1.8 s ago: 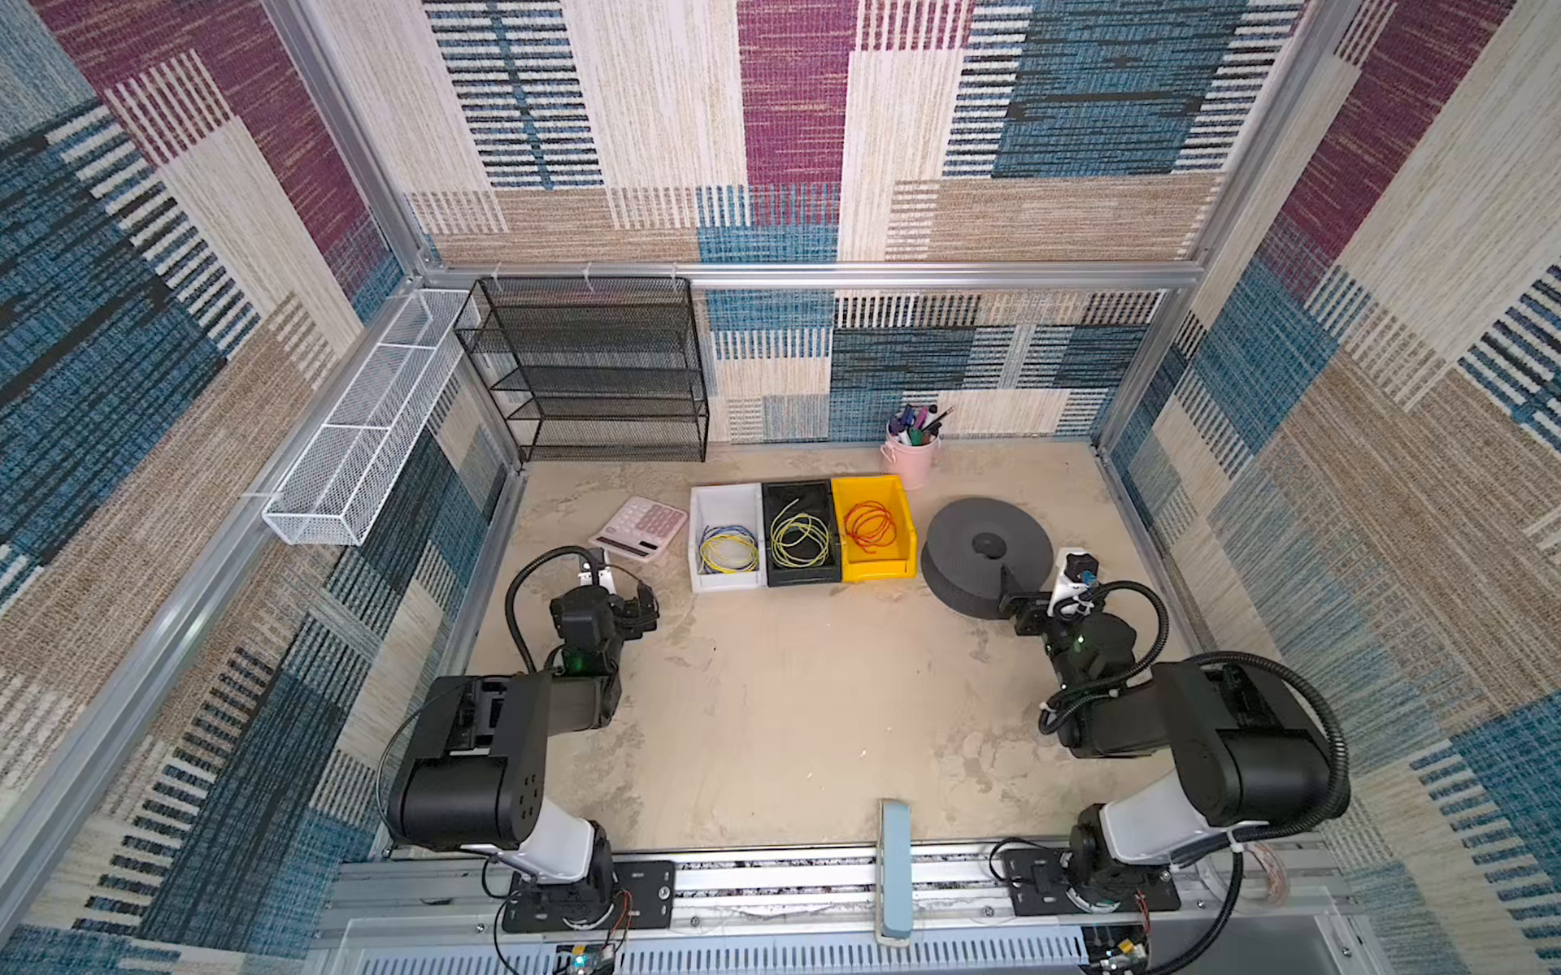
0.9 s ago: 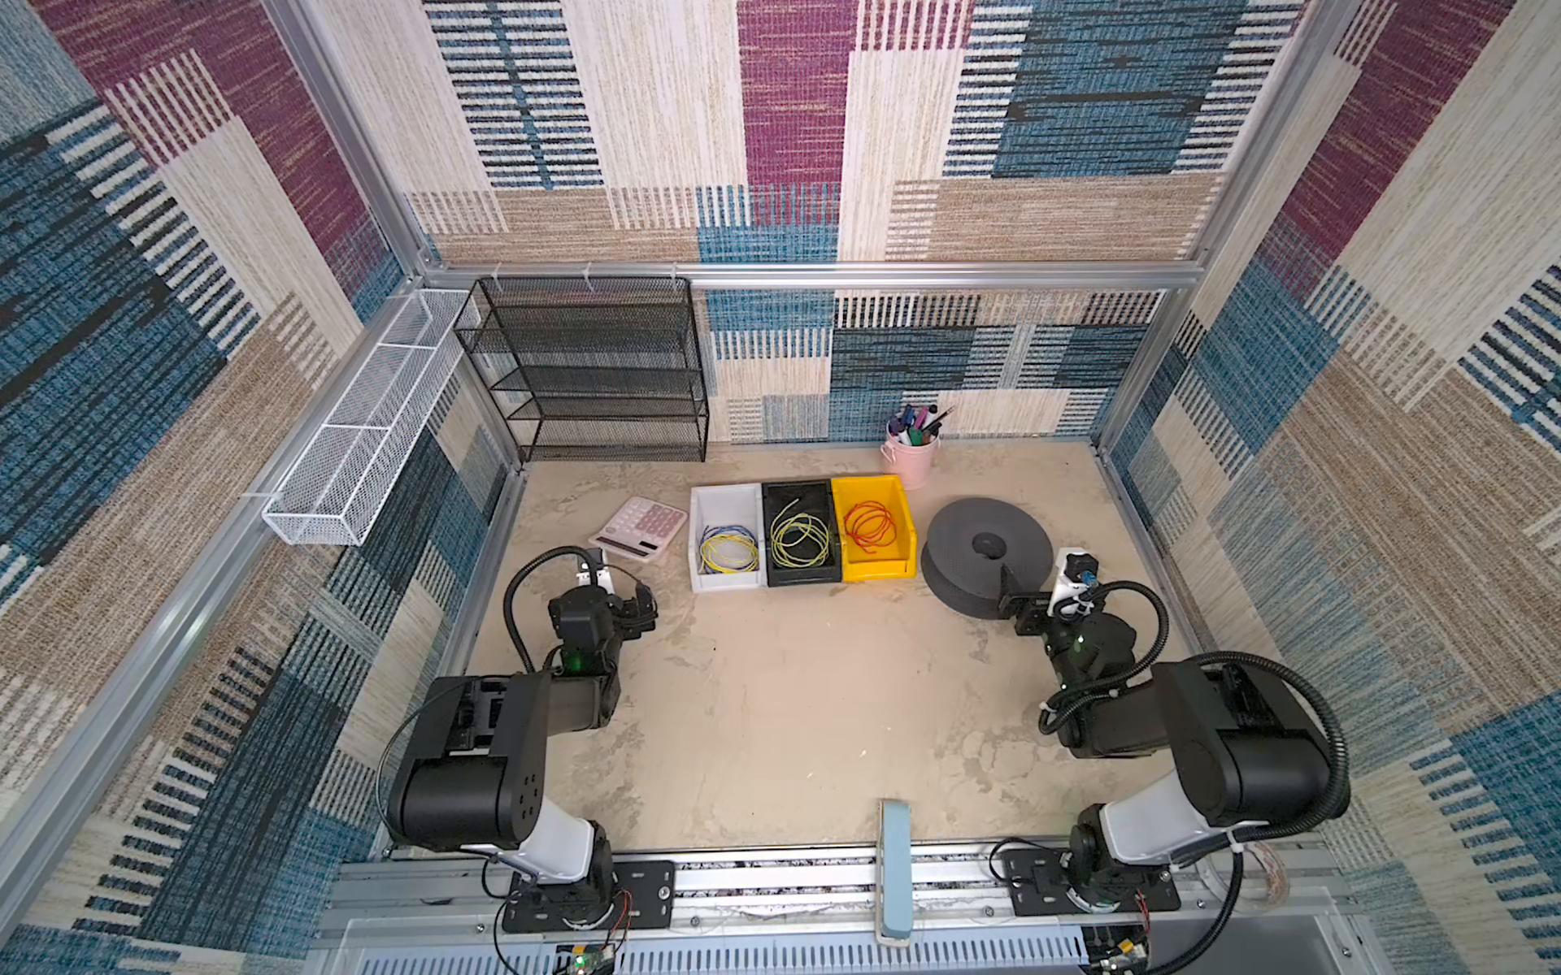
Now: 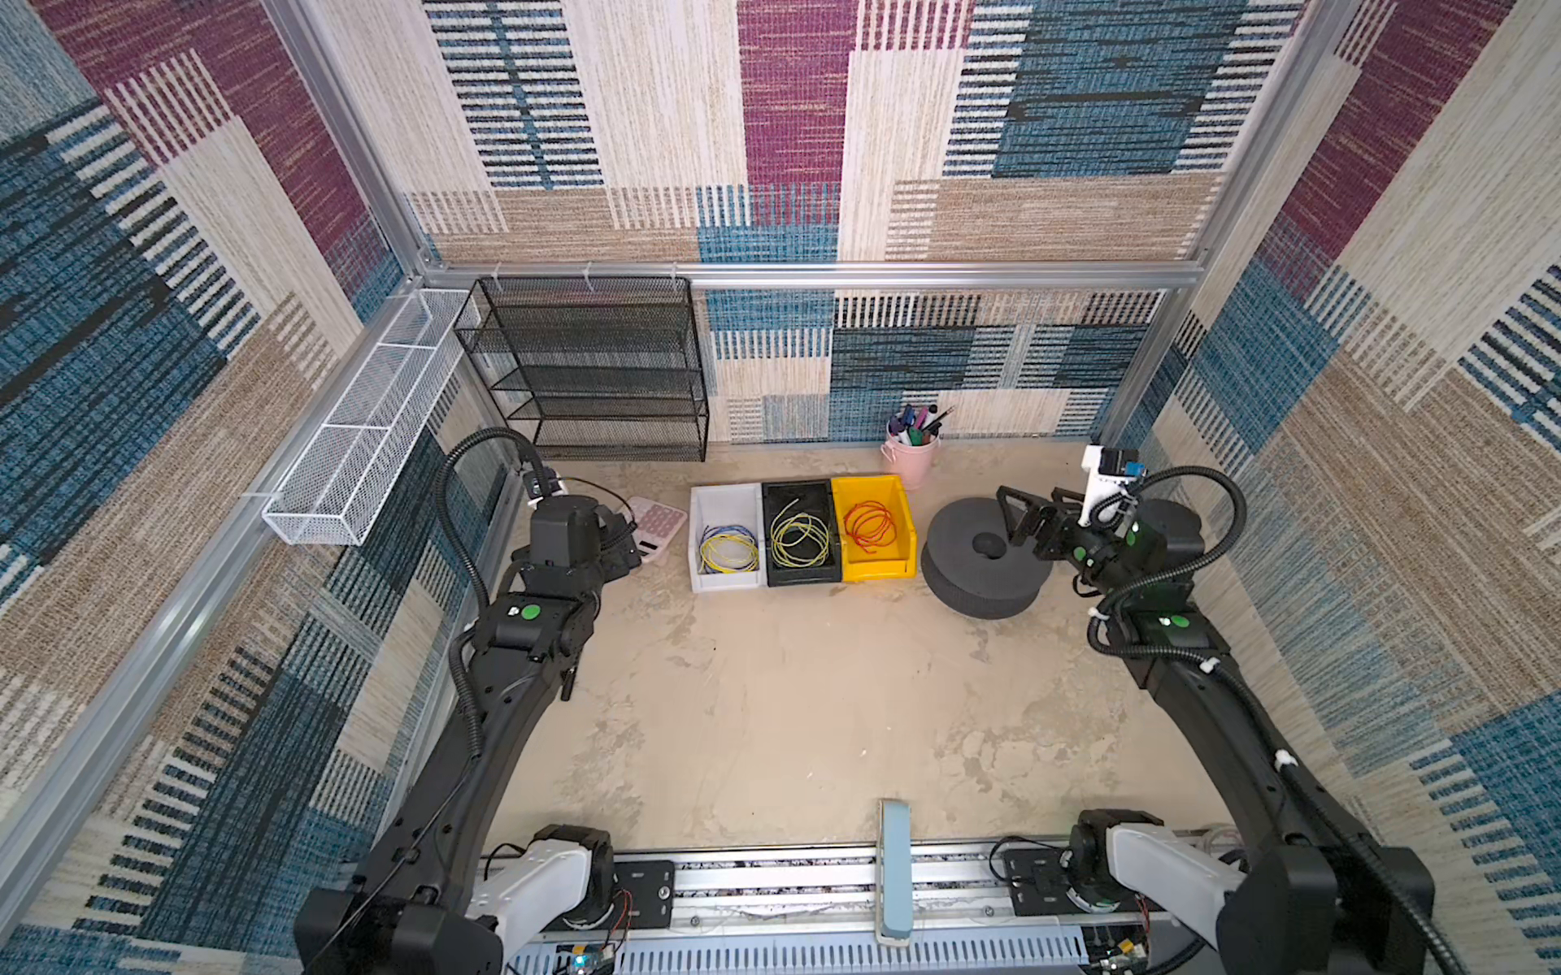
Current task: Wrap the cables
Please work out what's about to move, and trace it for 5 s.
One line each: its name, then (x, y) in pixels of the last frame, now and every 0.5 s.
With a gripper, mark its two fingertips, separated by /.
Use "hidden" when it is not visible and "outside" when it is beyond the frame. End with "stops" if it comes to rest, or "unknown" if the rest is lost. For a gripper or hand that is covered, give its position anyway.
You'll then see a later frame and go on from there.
gray spool: (985, 556) (985, 556) (985, 556) (986, 551) (992, 525) (998, 500) (901, 551) (818, 639) (803, 675) stops
robot's left gripper: (549, 549)/(612, 526) (580, 575)/(644, 551) (609, 562)/(667, 541) (624, 552)/(680, 532) (621, 553)/(678, 532) (618, 548)/(674, 527) (612, 542)/(670, 522) (605, 563)/(664, 543) (612, 557)/(670, 538) (618, 568)/(674, 550) (618, 572)/(674, 554)
robot's right gripper: (1003, 490)/(1055, 492) (1061, 528)/(1082, 554) (1040, 563)/(1050, 584) (1028, 559)/(1032, 572) (1025, 554)/(1025, 555) (1059, 502)/(1060, 503) (932, 534)/(932, 535) (850, 645)/(850, 646) (838, 653)/(839, 653) (834, 656)/(835, 656) (838, 646)/(848, 648)

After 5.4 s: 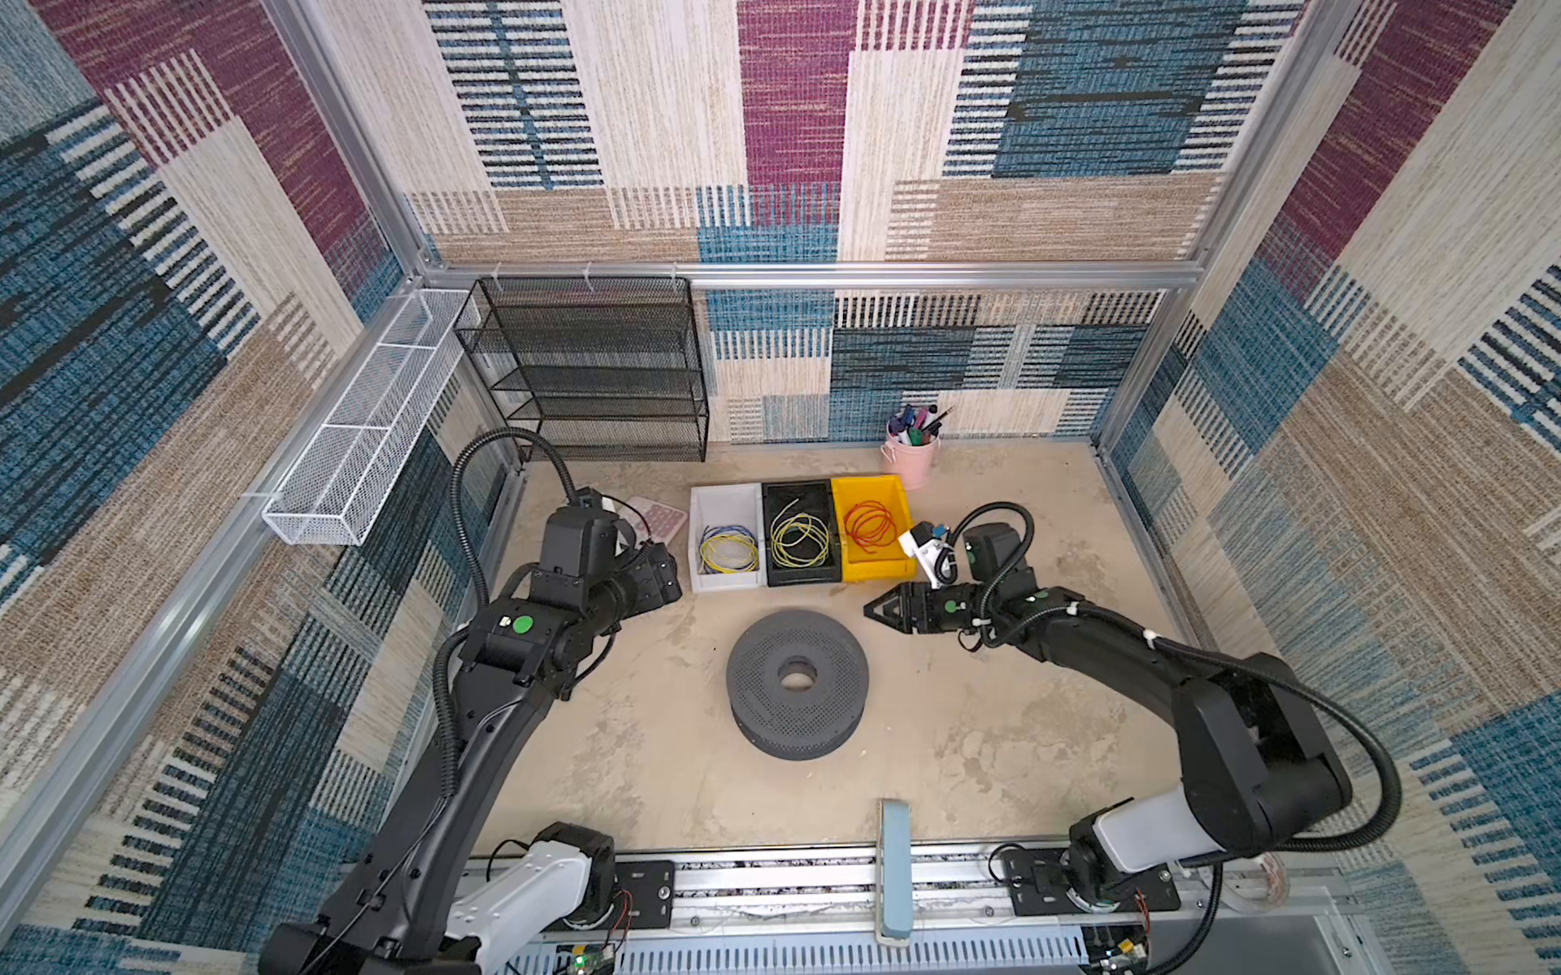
robot's right gripper: (863, 611)/(882, 611) (888, 515)/(908, 513) (867, 487)/(886, 483) (857, 504)/(879, 494) (862, 514)/(888, 501) (864, 518)/(878, 510) (876, 505)/(877, 504) (871, 510)/(885, 503) (870, 522)/(892, 513) (870, 536)/(890, 529) (866, 527)/(867, 527)

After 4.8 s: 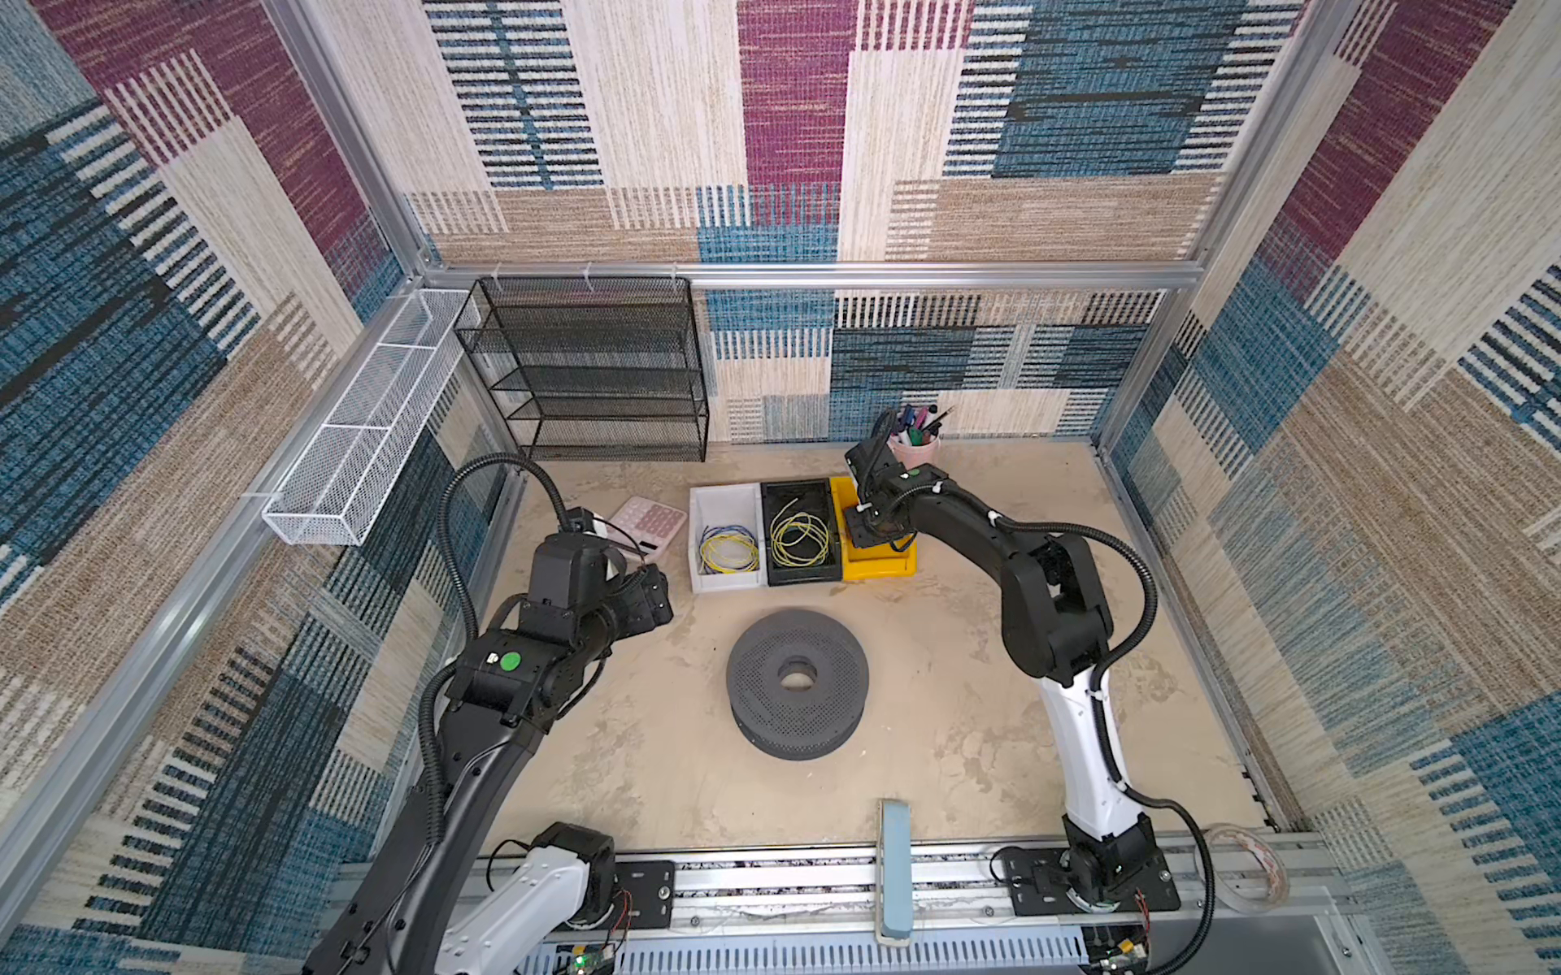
red cable: (871, 524) (869, 520) (866, 519) (866, 519) (871, 519) (873, 517) (866, 509) (863, 478) (844, 457) (838, 506) (831, 519)
robot's left gripper: (607, 596)/(665, 580) (605, 596)/(663, 580) (608, 594)/(666, 578) (606, 595)/(663, 579) (611, 601)/(668, 588) (606, 601)/(666, 589) (605, 602)/(664, 591) (591, 606)/(653, 594) (679, 592)/(723, 588) (724, 568)/(753, 581) (752, 550)/(788, 582)
robot's right gripper: (864, 533)/(876, 530) (867, 508)/(867, 508) (866, 498)/(888, 493) (862, 509)/(888, 506) (862, 518)/(897, 521) (853, 516)/(878, 523) (867, 520)/(869, 520) (873, 489)/(875, 490) (852, 476)/(853, 476) (865, 523)/(864, 524) (851, 541)/(850, 542)

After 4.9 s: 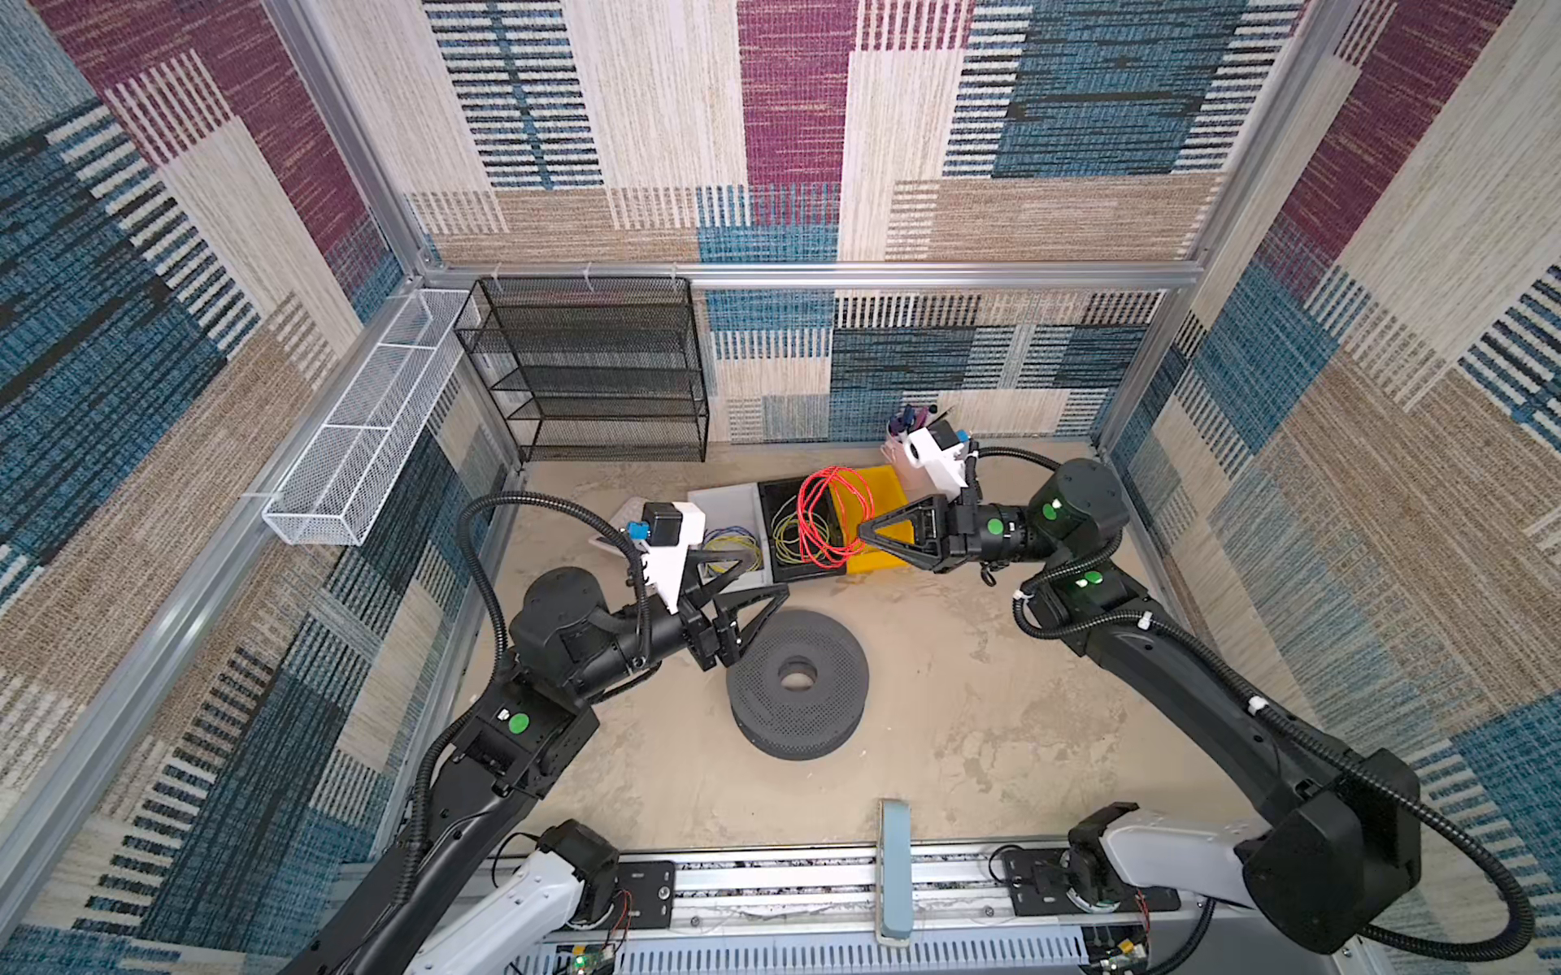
red cable: (834, 517) (822, 524) (822, 534) (824, 534) (796, 553) (788, 558) (784, 564) (779, 565) (776, 563) (784, 557) (790, 550)
robot's left gripper: (751, 555)/(785, 587) (767, 546)/(806, 581) (766, 525)/(808, 557) (792, 521)/(805, 530) (777, 539)/(778, 540) (766, 552)/(768, 553) (766, 562)/(767, 563) (763, 565)/(764, 566) (763, 569)/(764, 570) (761, 578)/(762, 579) (733, 573)/(735, 574)
robot's right gripper: (859, 532)/(858, 533) (850, 539)/(849, 540) (851, 551)/(850, 553) (851, 555)/(850, 556) (851, 535)/(848, 542) (853, 538)/(857, 532) (802, 559)/(809, 545) (776, 560)/(786, 548) (759, 538)/(765, 532) (761, 527)/(762, 527) (822, 529)/(822, 528)

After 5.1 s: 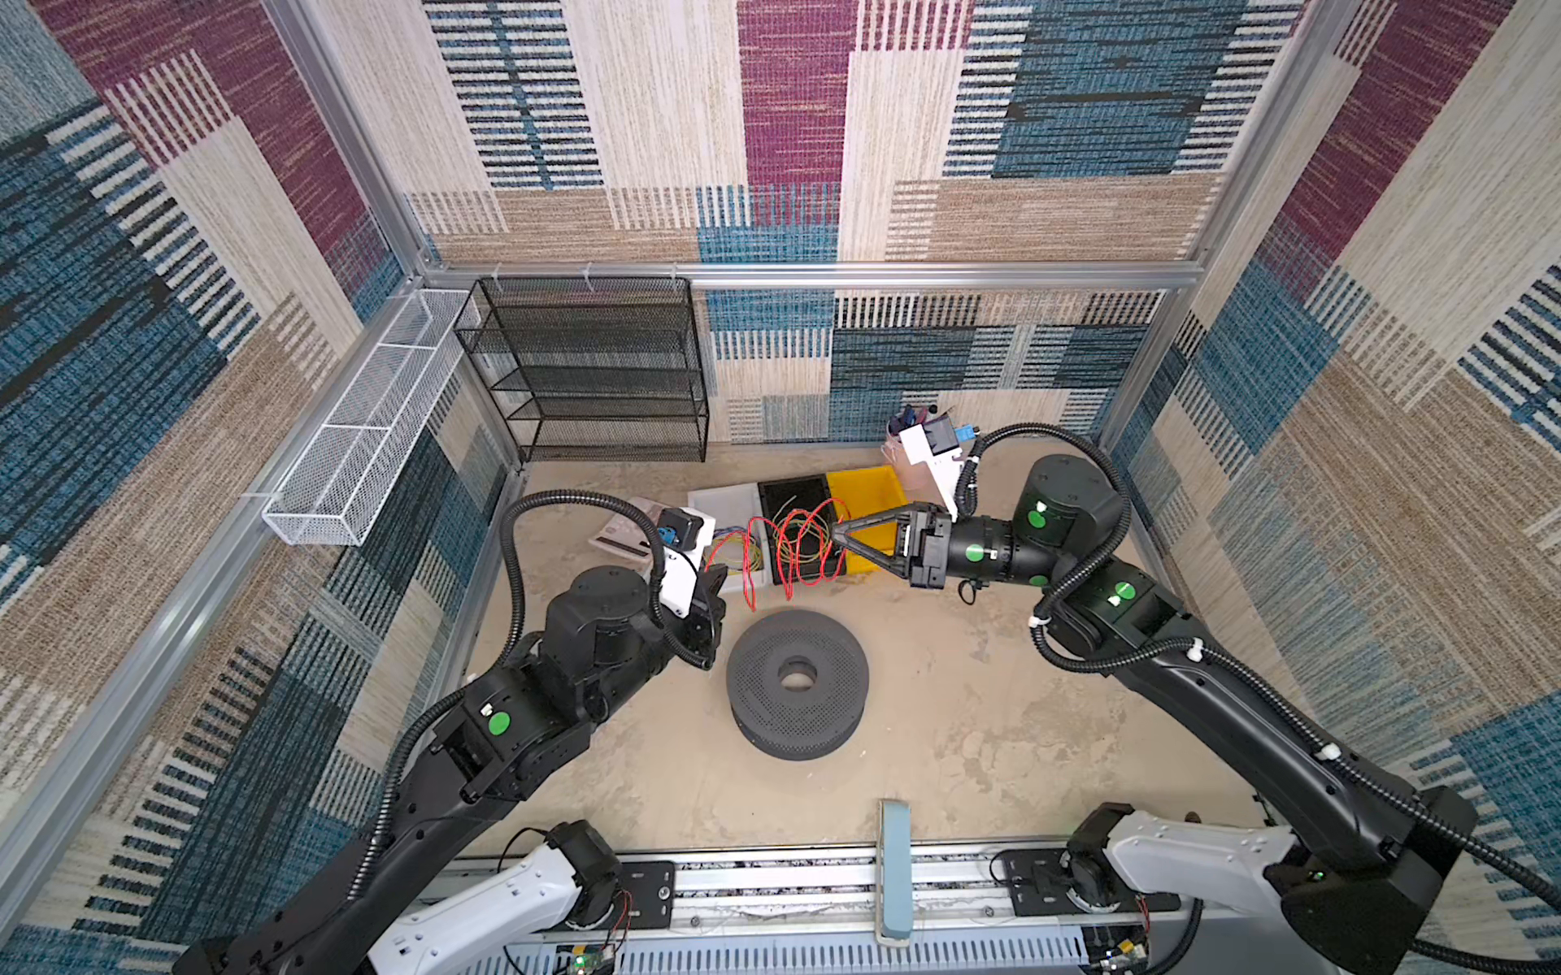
red cable: (790, 548) (810, 529) (842, 534) (868, 556) (893, 558) (898, 529) (900, 512) (907, 573) (898, 602) (910, 612) (895, 595)
robot's left gripper: (723, 569)/(725, 570) (665, 554)/(667, 554) (639, 541)/(641, 542) (722, 545)/(724, 545) (760, 567)/(762, 567) (771, 500)/(773, 499) (782, 478)/(783, 478) (774, 523)/(776, 523) (768, 542)/(769, 543) (776, 557)/(778, 557) (759, 555)/(761, 555)
robot's right gripper: (833, 530)/(833, 530) (944, 503)/(944, 503) (1042, 522)/(1043, 522) (1012, 570)/(1021, 571) (996, 542)/(1036, 544) (969, 581)/(1000, 576) (998, 554)/(1034, 539) (929, 508)/(944, 484) (881, 569)/(900, 542) (855, 572)/(872, 552) (880, 555)/(882, 554)

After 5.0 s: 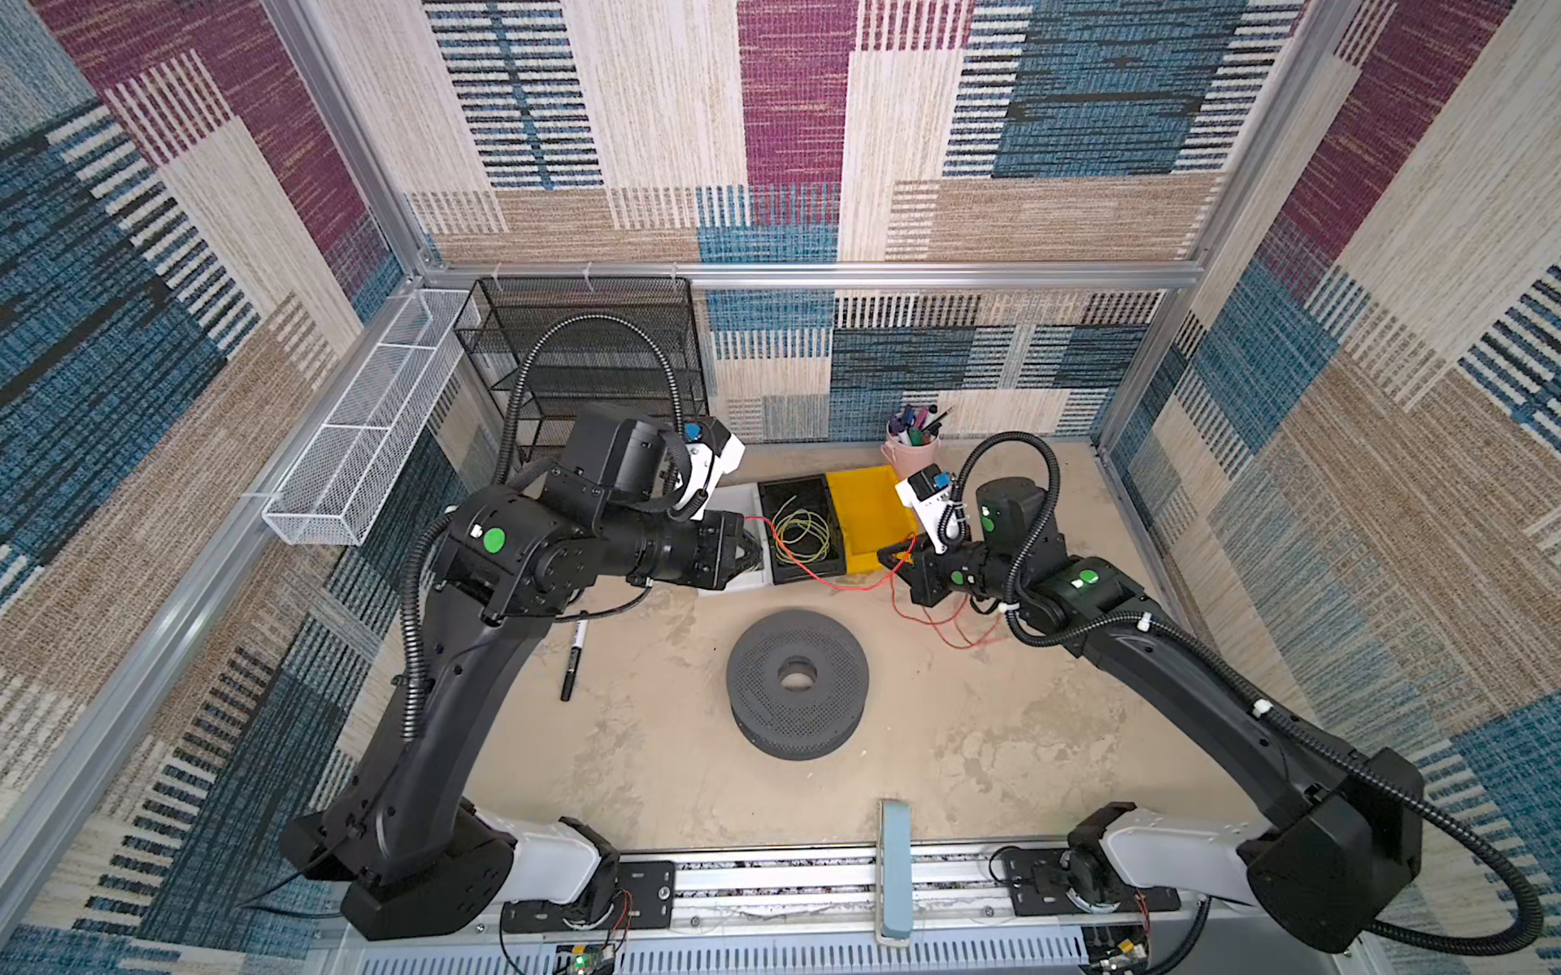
red cable: (895, 595) (913, 566) (914, 570) (910, 587) (898, 616) (888, 624) (890, 621) (892, 618) (883, 609) (873, 585) (854, 573)
robot's left gripper: (759, 555)/(761, 555) (711, 532)/(713, 531) (673, 528)/(716, 520) (627, 530)/(677, 537) (674, 500)/(718, 536) (711, 448)/(753, 493) (747, 443)/(793, 477) (750, 441)/(755, 444) (664, 443)/(666, 443) (637, 427)/(640, 427) (606, 427)/(609, 427)
robot's right gripper: (880, 555)/(882, 554) (909, 543)/(911, 542) (912, 563)/(914, 562) (867, 603)/(868, 603) (846, 646)/(847, 646) (841, 654)/(842, 654) (848, 652)/(849, 652) (857, 646)/(858, 646) (876, 623)/(878, 622) (869, 596)/(871, 595) (860, 591)/(862, 590)

